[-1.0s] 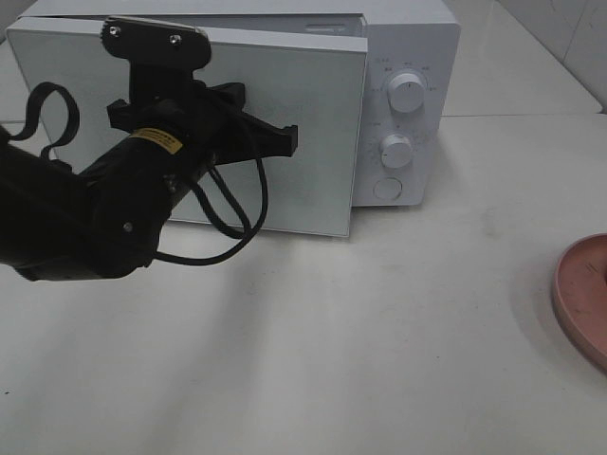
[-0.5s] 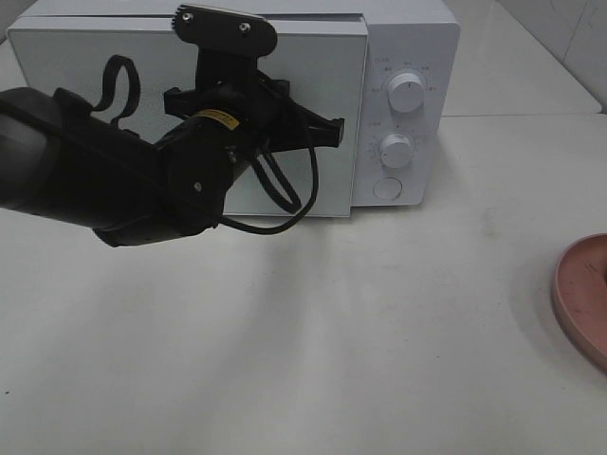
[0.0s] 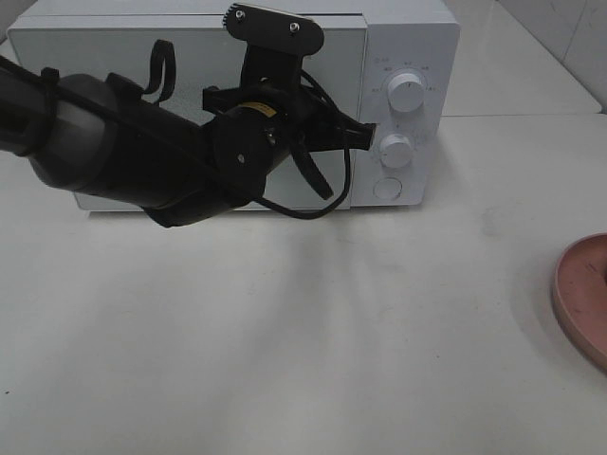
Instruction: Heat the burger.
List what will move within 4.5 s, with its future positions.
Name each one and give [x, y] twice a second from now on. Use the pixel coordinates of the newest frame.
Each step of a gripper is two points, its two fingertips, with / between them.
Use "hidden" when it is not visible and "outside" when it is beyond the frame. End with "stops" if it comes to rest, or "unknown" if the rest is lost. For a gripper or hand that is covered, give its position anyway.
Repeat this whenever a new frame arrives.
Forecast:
black robot gripper: [316, 96]/[307, 95] [307, 99]/[299, 98] [314, 142]/[302, 143] [339, 236]/[318, 244] [250, 267]/[178, 266] [170, 245]/[83, 251] outside outside outside outside

